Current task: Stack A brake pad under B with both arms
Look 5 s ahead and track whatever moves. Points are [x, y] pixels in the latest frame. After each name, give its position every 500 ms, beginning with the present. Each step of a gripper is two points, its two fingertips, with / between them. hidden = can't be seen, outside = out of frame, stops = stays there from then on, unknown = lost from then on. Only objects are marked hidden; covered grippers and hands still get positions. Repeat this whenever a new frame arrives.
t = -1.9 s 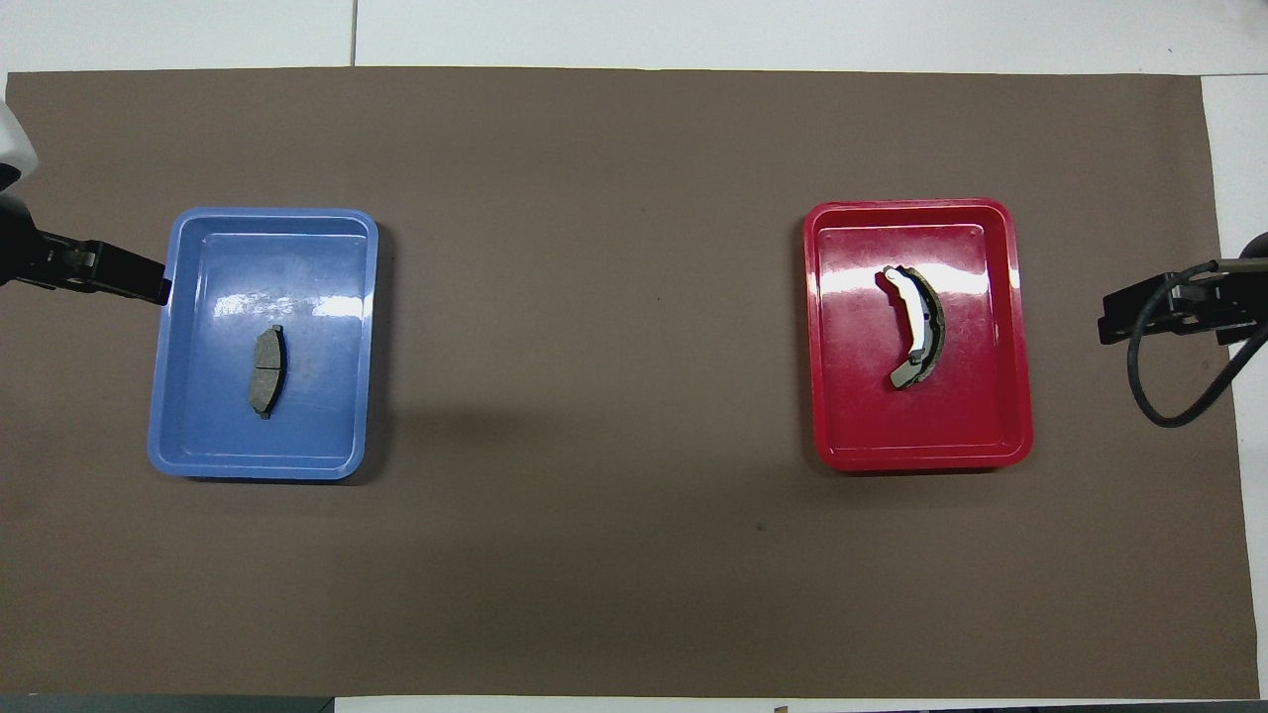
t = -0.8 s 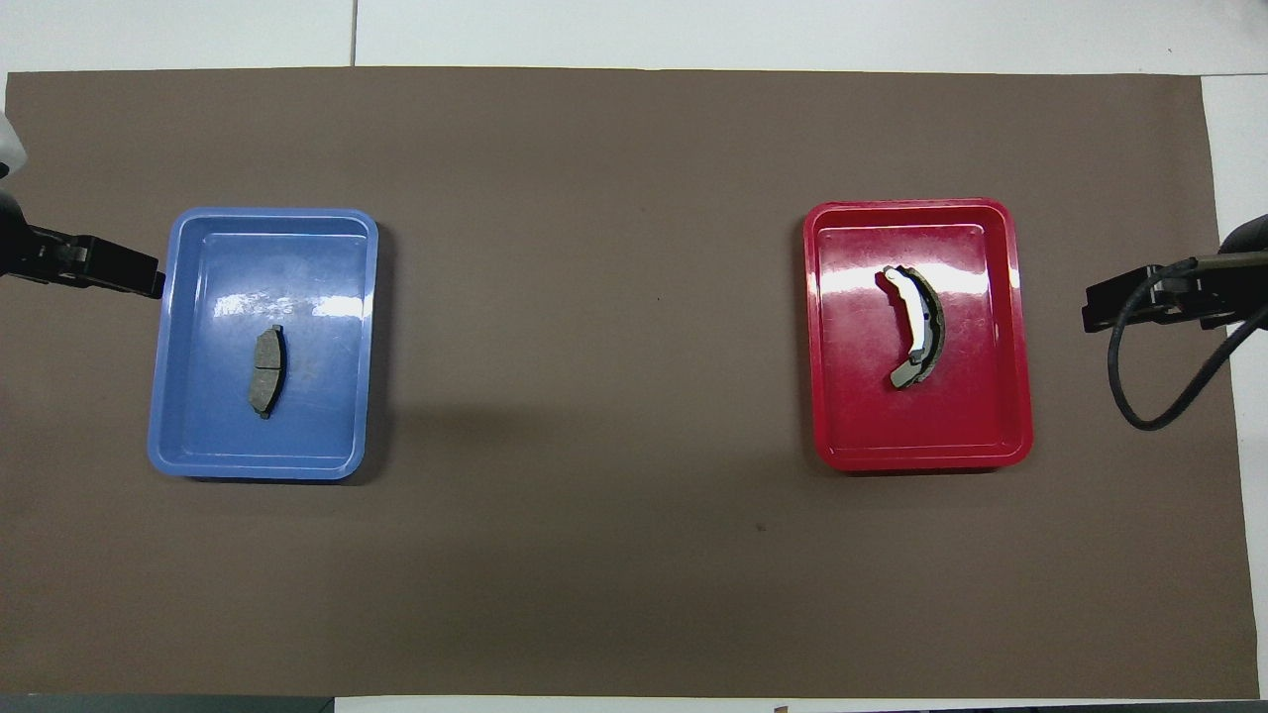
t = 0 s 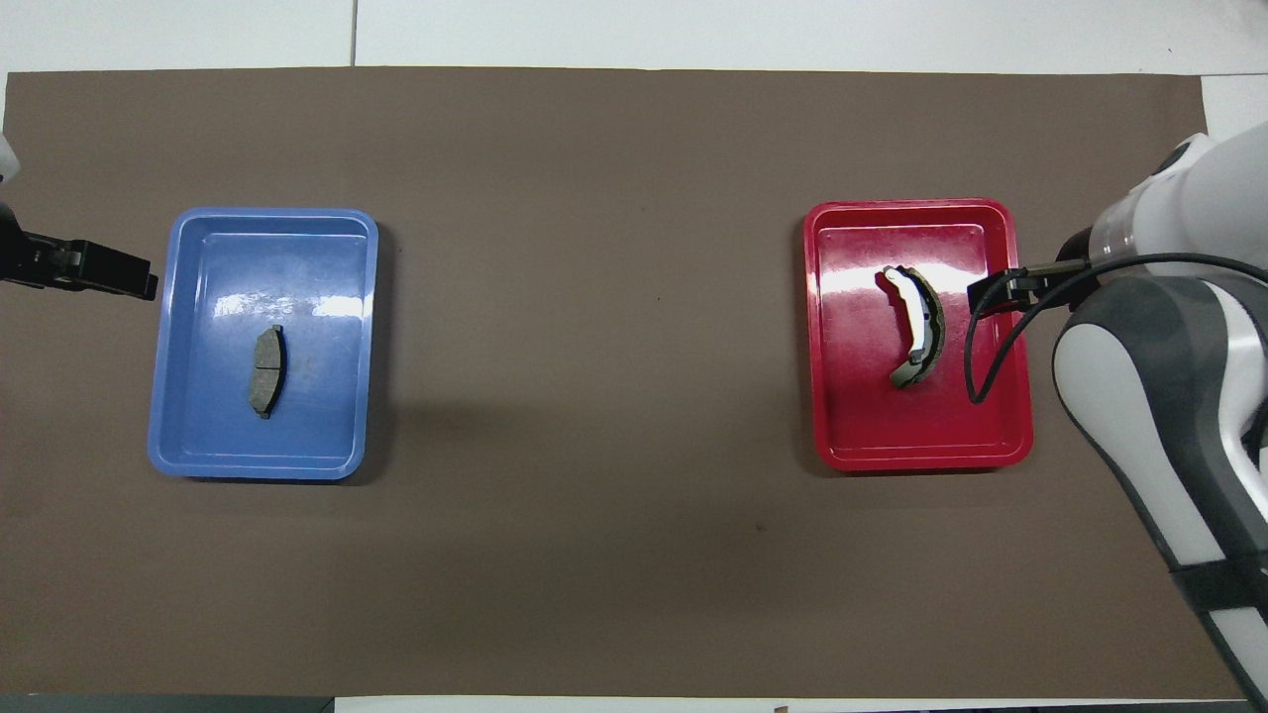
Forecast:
small grey brake pad: [267, 370] [267, 370] [267, 370] [267, 371] [263, 372] [247, 356] [286, 305] [483, 315] hidden hidden hidden
curved brake shoe: [915, 325] [915, 325] [915, 325] [915, 325] [915, 325] [914, 325] [914, 324] [931, 305] [961, 295] [973, 291] [977, 289]
robot's left gripper: [143, 285]/[39, 275] [232, 324]/[150, 319] [275, 360]/[203, 357] [292, 373]/[224, 370] [278, 372]/[245, 370] [260, 356]/[229, 355] [303, 303]/[270, 301] [507, 308]/[474, 309] [613, 326]/[583, 328] [645, 346]/[616, 348] [649, 353]/[619, 355]
robot's right gripper: [1060, 302]/[973, 309] [984, 312]/[911, 318] [955, 315]/[893, 321] [942, 324]/[890, 328] [941, 325]/[897, 330] [935, 327]/[904, 331] [935, 326]/[905, 330] [958, 304]/[926, 308] [997, 292]/[963, 296] [1006, 292]/[972, 296] [1007, 289]/[973, 293]

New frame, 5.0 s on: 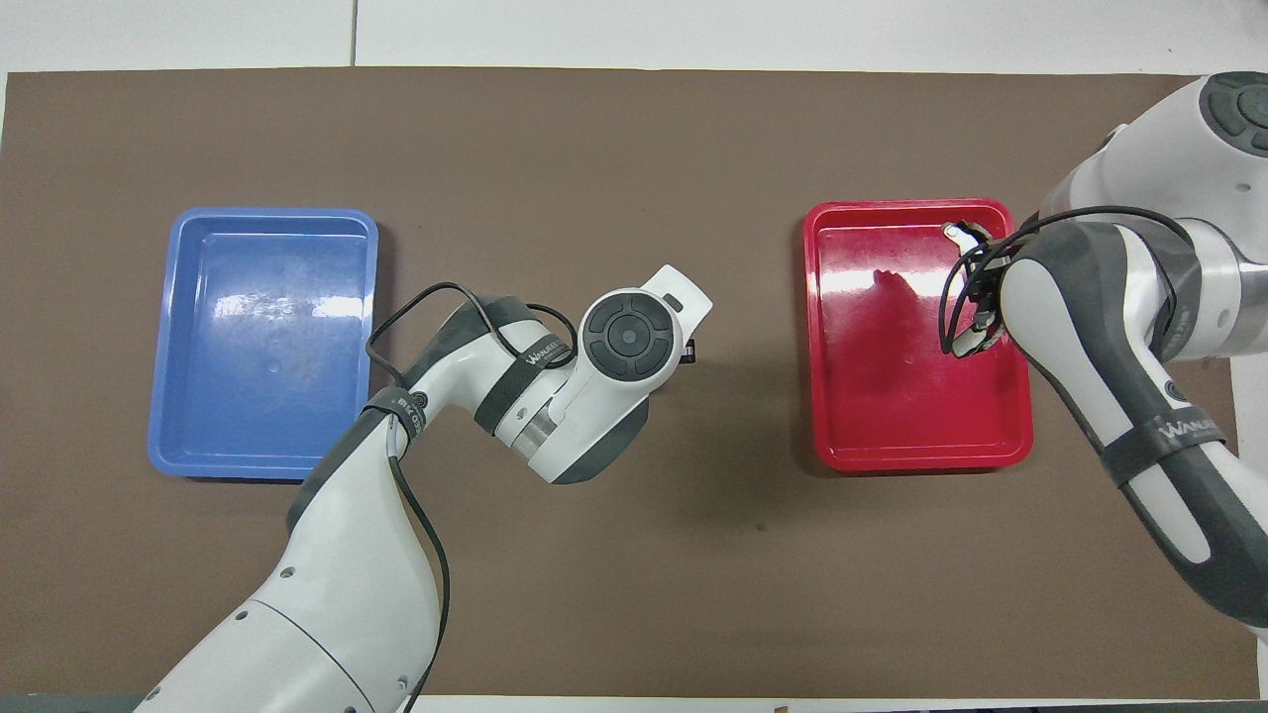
curved brake shoe: [977, 289] [977, 286] [953, 280] [798, 307] [693, 328] [657, 339] [636, 343] stops
robot's left gripper: [649, 353]/[619, 355] [656, 335]/[606, 340] [618, 276]/[542, 288] [425, 243]/[333, 243] [196, 249]/[96, 248] [184, 263]/[84, 262] stops
robot's right gripper: [1007, 289]/[973, 293] [1008, 288]/[973, 292] [990, 279]/[954, 284] [825, 309]/[789, 313] [710, 333]/[677, 334] [668, 349]/[636, 350] [664, 345]/[633, 346] [664, 342]/[633, 343] [671, 343]/[640, 343] [672, 343]/[642, 343] [682, 337]/[628, 337]

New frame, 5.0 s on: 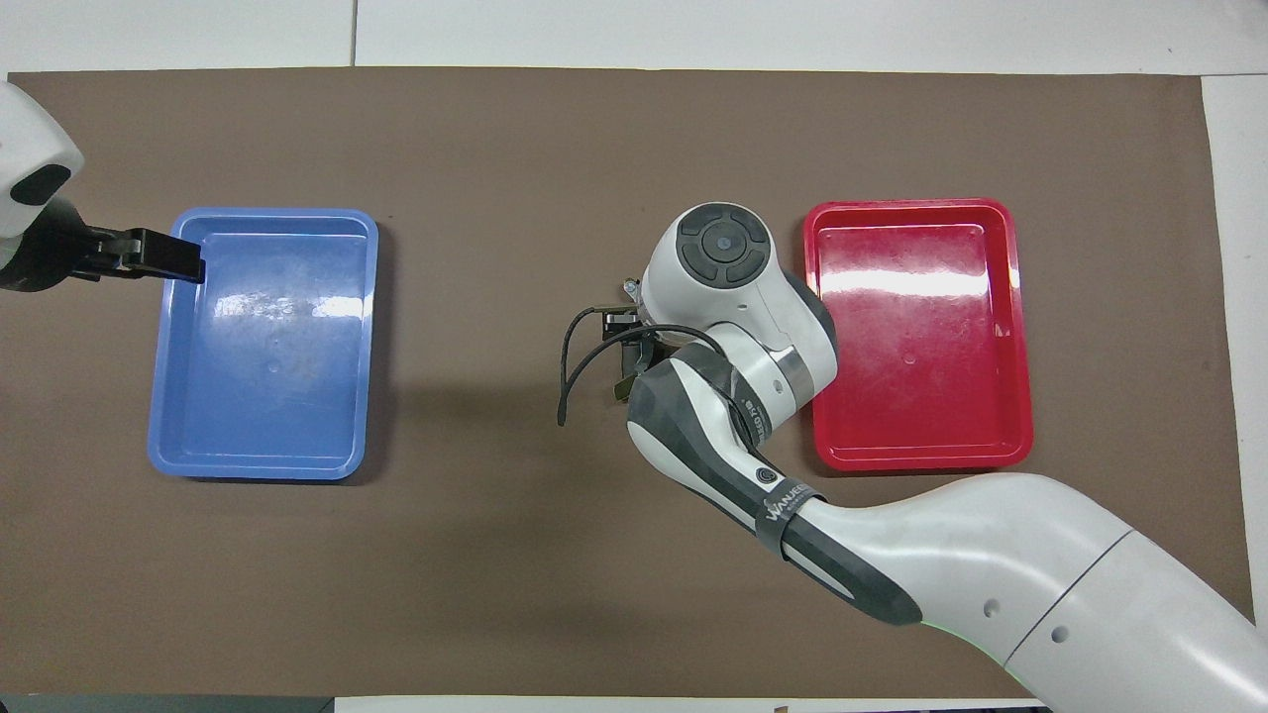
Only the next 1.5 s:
robot's right gripper: [681, 338]/[629, 338] [803, 291]/[721, 294] [1063, 298]/[961, 302] [1238, 345]/[1126, 351]

